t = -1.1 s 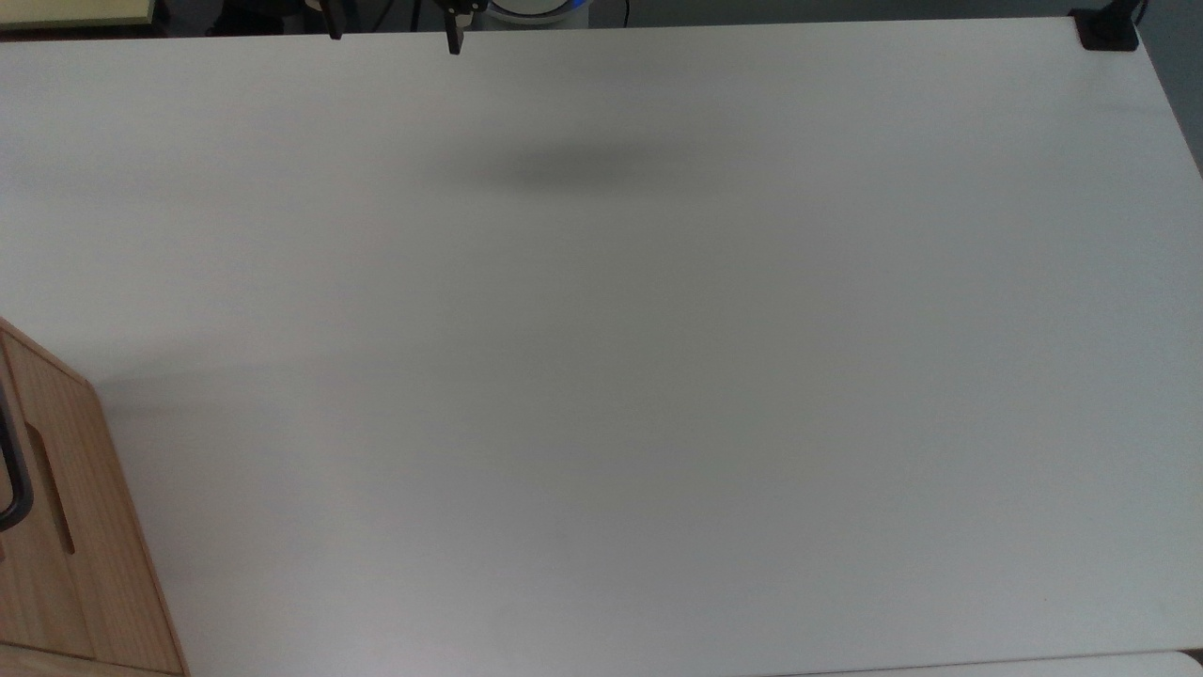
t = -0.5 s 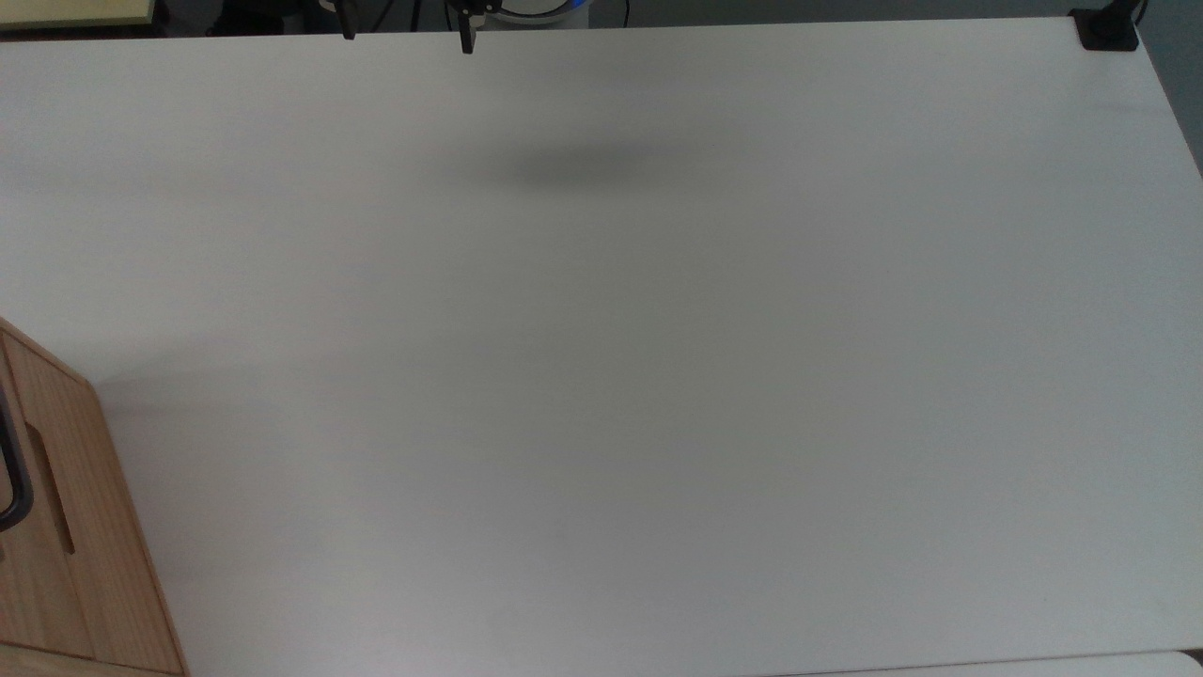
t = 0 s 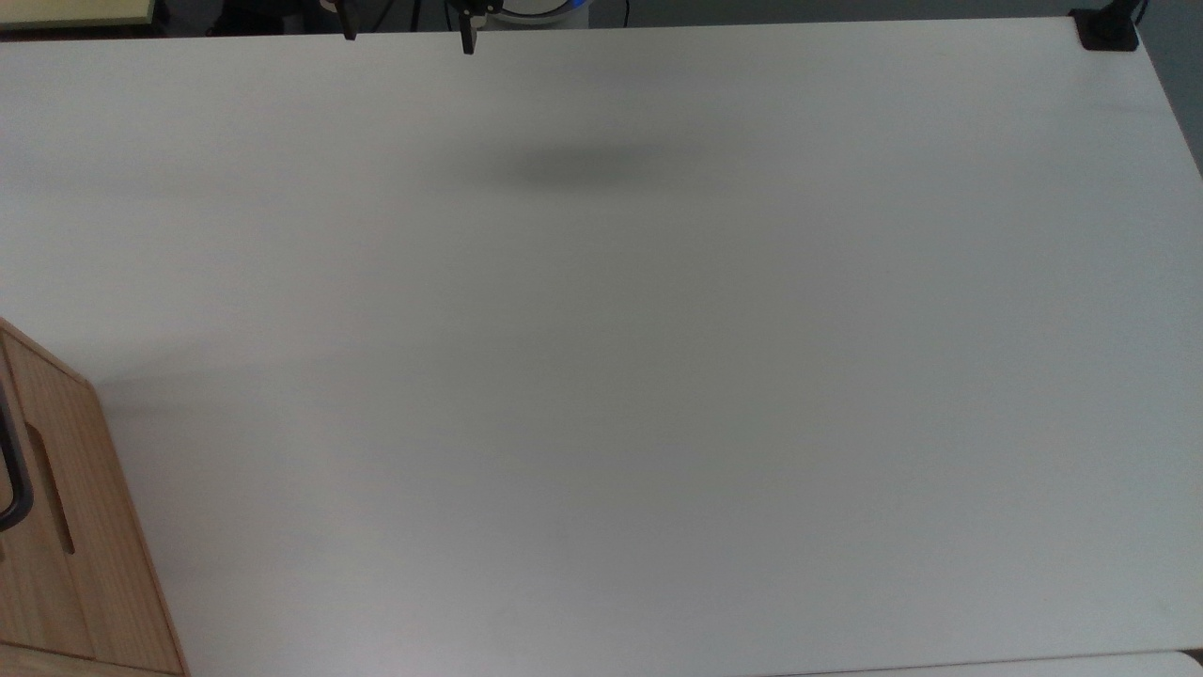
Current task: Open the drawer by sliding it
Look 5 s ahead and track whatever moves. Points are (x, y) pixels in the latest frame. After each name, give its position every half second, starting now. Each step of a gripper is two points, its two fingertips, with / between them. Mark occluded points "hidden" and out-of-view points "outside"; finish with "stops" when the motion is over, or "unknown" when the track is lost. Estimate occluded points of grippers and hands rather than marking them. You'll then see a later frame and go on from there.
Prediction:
wooden drawer with black handle: (19, 504) (19, 504) (19, 504) (19, 504) (19, 504) (19, 504) (19, 504) (20, 503) (30, 493) (68, 452) (119, 408)
gripper: (356, 39)/(463, 52) (379, 70)/(486, 75) (323, 160)/(436, 154) (199, 294)/(321, 297) (17, 314)/(160, 337) outside/(50, 361) outside outside/(8, 412) outside/(8, 405) (116, 346)/(144, 350) (247, 298)/(270, 300)

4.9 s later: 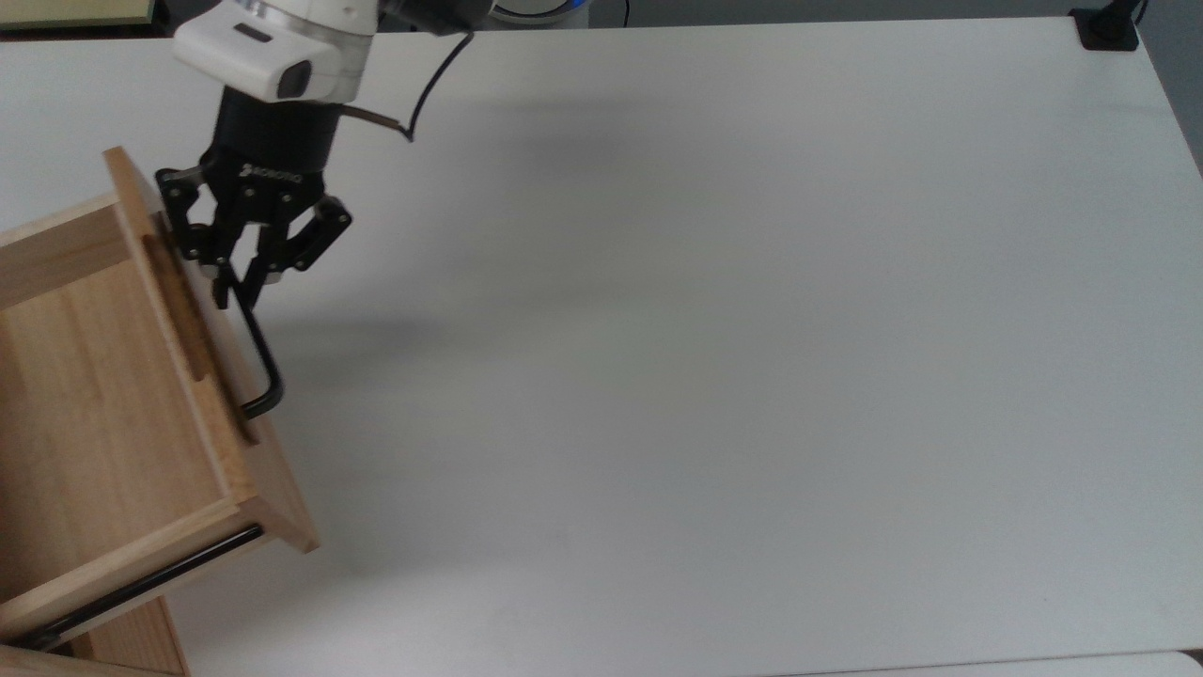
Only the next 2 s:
wooden drawer with black handle: (107, 416) (153, 388) (167, 380) stops
gripper: (217, 308)/(242, 310) (312, 285)/(333, 287) (357, 231)/(429, 239) (474, 109)/(581, 114) (495, 37)/(598, 41)

